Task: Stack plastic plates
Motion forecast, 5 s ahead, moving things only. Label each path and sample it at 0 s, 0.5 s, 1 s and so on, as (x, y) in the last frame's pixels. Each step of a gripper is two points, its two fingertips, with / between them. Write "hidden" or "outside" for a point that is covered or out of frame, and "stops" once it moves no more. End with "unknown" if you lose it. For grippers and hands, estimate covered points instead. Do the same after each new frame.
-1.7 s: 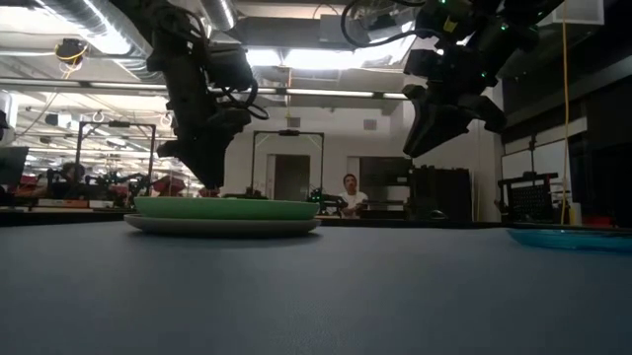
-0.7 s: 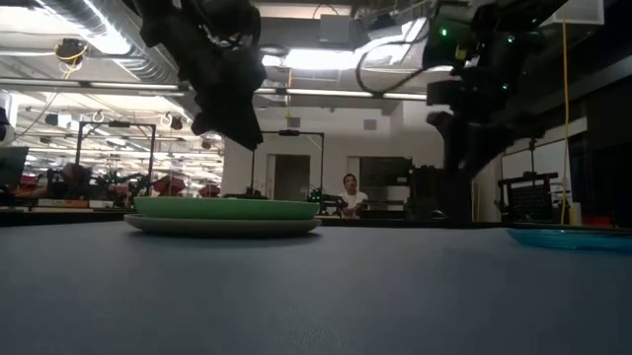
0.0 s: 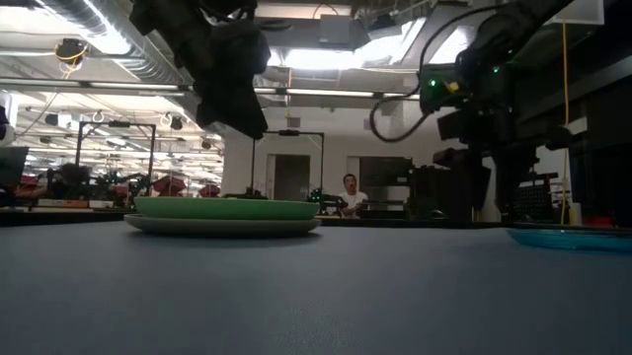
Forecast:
translucent blue plastic plate: (575, 240) (575, 240) (574, 238) (572, 236) (538, 229) (482, 219) (418, 200) (358, 167) (316, 134) (297, 120) (277, 137)
robot's left gripper: (261, 136)/(265, 130) (260, 133)/(263, 127) (260, 133)/(264, 127) (260, 133)/(264, 128) (260, 134)/(263, 128) (251, 118)/(253, 112) (229, 71)/(229, 64) (194, 84)/(192, 78) (178, 95)/(174, 89) (182, 80)/(176, 74) (183, 84)/(176, 78)
robot's right gripper: (499, 207)/(478, 209) (528, 227)/(504, 231) (538, 242)/(518, 244) (520, 244)/(519, 244) (498, 230)/(498, 230) (451, 204)/(451, 204) (398, 176)/(398, 176) (364, 151)/(364, 151) (337, 127)/(337, 127) (328, 116)/(328, 116) (306, 126)/(306, 126)

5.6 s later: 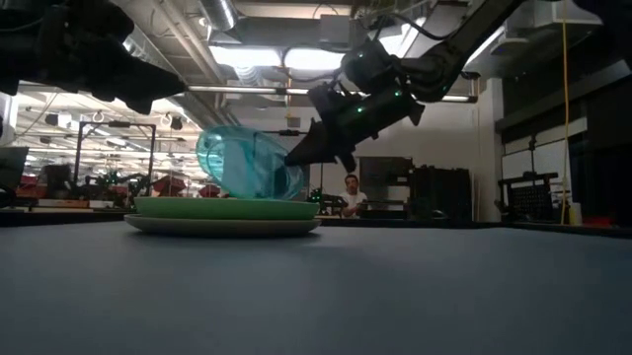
translucent blue plastic plate: (251, 165) (256, 174) (256, 174) (255, 184) (258, 197) hidden hidden hidden hidden hidden hidden
robot's left gripper: (184, 85)/(177, 80) (183, 86)/(177, 81) (183, 87)/(177, 81) (183, 87)/(177, 81) (183, 89)/(177, 83) (183, 89)/(177, 83) (182, 88)/(176, 82) (175, 83)/(169, 78) (168, 93)/(163, 89) stops
robot's right gripper: (288, 161)/(288, 161) (294, 172)/(294, 172) (294, 173)/(294, 173) (295, 174)/(295, 174) (293, 172)/(297, 176) (291, 170)/(295, 175) (288, 163)/(290, 168) (297, 87)/(297, 88) outside outside outside

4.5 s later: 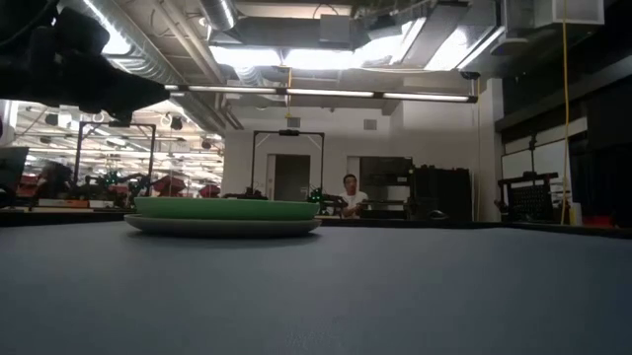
robot's right gripper: outside outside (517, 24)/(517, 24) (492, 61)/(492, 61) (488, 84)/(488, 84) (484, 110)/(484, 110) stops

